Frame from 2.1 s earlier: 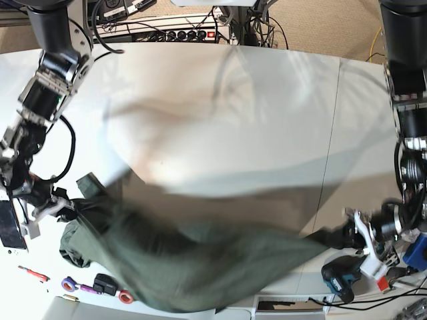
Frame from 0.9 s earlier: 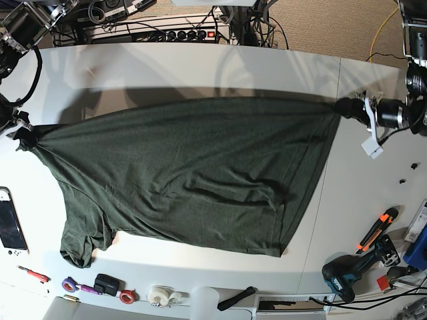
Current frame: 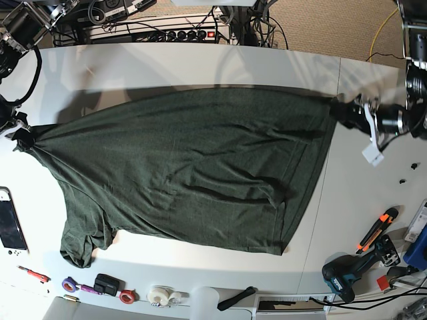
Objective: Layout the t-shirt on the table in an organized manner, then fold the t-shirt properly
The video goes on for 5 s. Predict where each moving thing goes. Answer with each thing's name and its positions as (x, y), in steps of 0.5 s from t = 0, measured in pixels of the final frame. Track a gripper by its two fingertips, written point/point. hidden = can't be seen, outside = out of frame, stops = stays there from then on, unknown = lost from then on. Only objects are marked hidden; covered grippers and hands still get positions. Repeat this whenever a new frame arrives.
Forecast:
dark green long-sleeved t-shirt: (191, 170) (191, 169) (191, 169) (191, 169) (191, 168) (192, 170) (197, 170) (204, 171) stops
robot's left gripper: (341, 125)/(332, 119) (325, 156)/(320, 150) (266, 154)/(262, 147) (151, 86)/(150, 76) (106, 98)/(105, 84) (107, 97)/(105, 84) (107, 97)/(105, 84) (111, 79)/(109, 66) (107, 103)/(105, 91) (118, 143)/(115, 131) (121, 154)/(118, 142)
robot's right gripper: (36, 140)/(35, 140) (35, 144)/(35, 143) (35, 145)/(34, 145) (35, 146)/(34, 145) (58, 151)/(57, 151) (54, 193)/(53, 193) (83, 219)/(81, 219) (100, 229)/(99, 229) (102, 225)/(101, 225) (102, 226)/(101, 226) (101, 230)/(100, 230)

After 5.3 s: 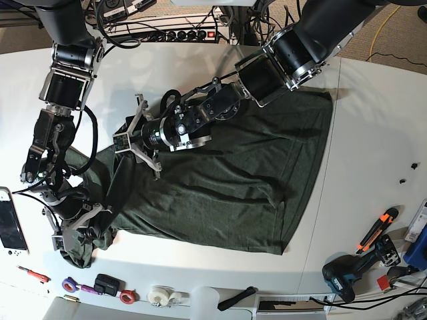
robot's left gripper: (121, 155)/(118, 143) (121, 151)/(118, 139) (130, 213)/(117, 193) (133, 230)/(116, 210) (131, 236)/(113, 217) (143, 225)/(126, 207) (132, 221)/(117, 201) (145, 230)/(128, 212) (146, 231)/(128, 214) (133, 219)/(132, 218) (143, 224)/(141, 223)
robot's right gripper: (101, 230)/(100, 230) (101, 230)/(100, 230) (105, 229)/(104, 229) (111, 229)/(110, 229) (126, 230)/(125, 230) (138, 227)/(137, 227) (138, 228)/(137, 229) (128, 235)/(127, 235) (134, 234)/(133, 235) (142, 234)/(141, 234) (141, 234)/(140, 234)

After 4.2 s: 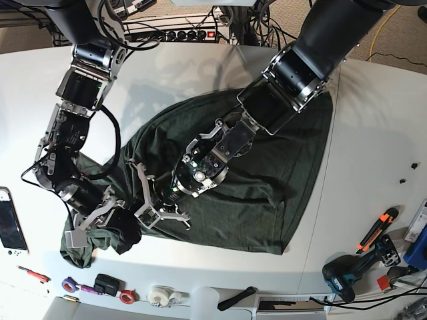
robot's left gripper: (133, 220)/(132, 218) (134, 219)/(133, 218) (143, 224)/(142, 222) (140, 217)/(139, 215) (141, 211)/(140, 210) stops
robot's right gripper: (141, 234)/(140, 234) (142, 234)/(141, 234) (140, 232)/(139, 232) (137, 246)/(129, 248) (73, 239)/(65, 237) (53, 168)/(40, 166) (49, 163)/(35, 161) (56, 155)/(45, 150) (70, 154)/(61, 151) (71, 147)/(70, 147) (33, 158)/(32, 158)

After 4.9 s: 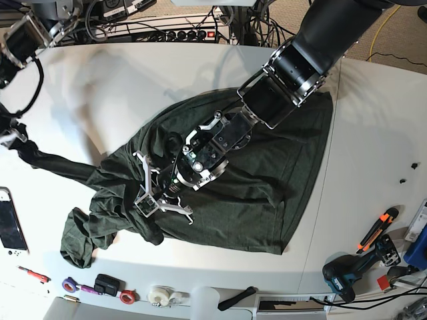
robot's right gripper: (37, 154)/(36, 154) (37, 150)/(36, 150) (62, 115)/(60, 116) (91, 84)/(90, 85) (22, 90)/(20, 91) (2, 80)/(1, 80) (60, 91)/(59, 92) (89, 84)/(76, 91) (83, 120)/(66, 123) (86, 137)/(70, 138) (89, 133)/(88, 133)

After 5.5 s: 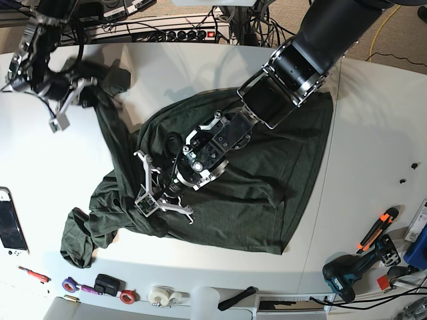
dark green long-sleeved t-shirt: (204, 166) (204, 164) (204, 164) (204, 164) (204, 164) (204, 164) (199, 164) (194, 163) (189, 162) (182, 161) (180, 161)
robot's left gripper: (142, 212)/(140, 210) (141, 212)/(140, 210) (142, 212)/(140, 210) (141, 212)/(140, 210) (140, 210)/(139, 209) (140, 210)/(139, 209) (152, 229)/(133, 206) (144, 213)/(127, 189) (112, 146)/(106, 119) (129, 103)/(126, 78) (143, 77)/(139, 54)
robot's right gripper: (97, 94)/(96, 95) (119, 81)/(108, 85) (120, 170)/(108, 172) (128, 236)/(121, 232) (156, 229)/(150, 223) (152, 227)/(152, 226) (125, 237)/(125, 236) (112, 181)/(111, 181) (29, 167)/(28, 166) (26, 148)/(25, 148) (25, 148)/(25, 148)

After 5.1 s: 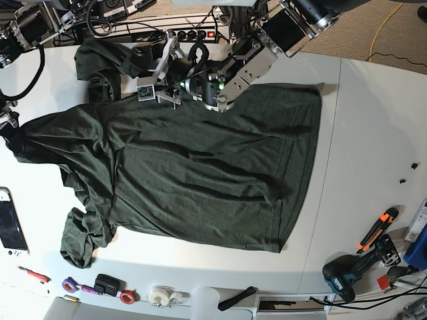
robot's left gripper: (141, 77)/(137, 54) (140, 77)/(134, 55) (136, 74)/(135, 72) (133, 85)/(133, 83) (155, 123)/(155, 119) (185, 214)/(183, 211) (204, 264)/(202, 262) (280, 294)/(277, 293) (286, 217)/(284, 216) (312, 184)/(311, 183) (324, 148)/(322, 147)
robot's right gripper: (25, 148)/(25, 148) (25, 148)/(25, 148) (25, 148)/(25, 148) (26, 139)/(25, 138) (20, 135)/(19, 135) (37, 126)/(37, 126) (41, 111)/(41, 110) (30, 110)/(30, 109) (30, 110)/(29, 109) (28, 110)/(28, 110) (26, 111)/(25, 110)

